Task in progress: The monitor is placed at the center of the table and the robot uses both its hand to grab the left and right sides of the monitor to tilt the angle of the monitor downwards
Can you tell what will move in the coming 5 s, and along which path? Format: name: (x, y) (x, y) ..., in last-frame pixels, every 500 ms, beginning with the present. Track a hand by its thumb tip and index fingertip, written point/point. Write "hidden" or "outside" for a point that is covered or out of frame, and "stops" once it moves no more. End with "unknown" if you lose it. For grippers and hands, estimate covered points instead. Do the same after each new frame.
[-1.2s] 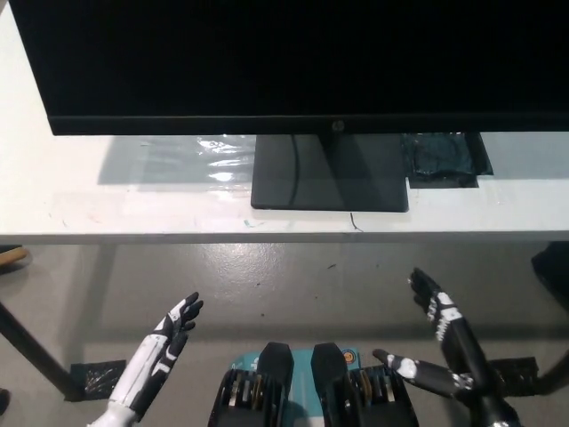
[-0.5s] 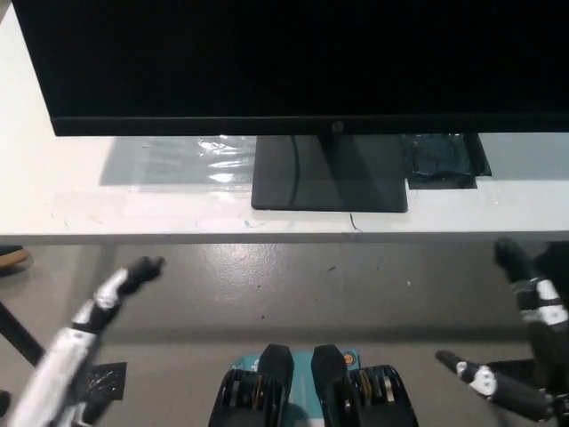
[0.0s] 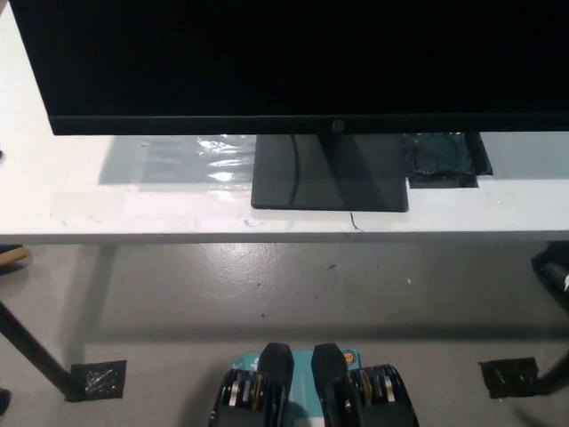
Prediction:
black computer monitor: (313, 73) (313, 73) (313, 73) (308, 73) (301, 74) (299, 75) (303, 75) (308, 73) (307, 71) (306, 66) (307, 57)
left robot hand: outside outside outside outside outside outside outside (0, 87)/(0, 34) (0, 85)/(0, 32) (14, 70)/(8, 22) (36, 47)/(20, 6)

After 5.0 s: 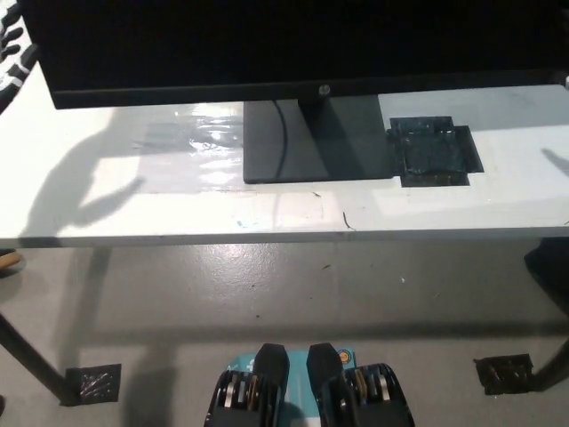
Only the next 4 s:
black computer monitor: (307, 57) (317, 51) (320, 46) stops
left robot hand: (36, 47)/(20, 6) (63, 45)/(45, 10) (114, 93)/(77, 64) (123, 85)/(80, 52) (145, 159)/(116, 117) (169, 273)/(157, 213) (183, 362)/(185, 280) (198, 374)/(206, 309) (199, 356)/(204, 317)
right robot hand: (564, 80)/(567, 31) (521, 101)/(543, 50) (513, 106)/(525, 53) (511, 109)/(522, 48) (480, 202)/(477, 122) (450, 305)/(456, 208) (412, 364)/(435, 251) (367, 378)/(403, 273) (362, 366)/(401, 283)

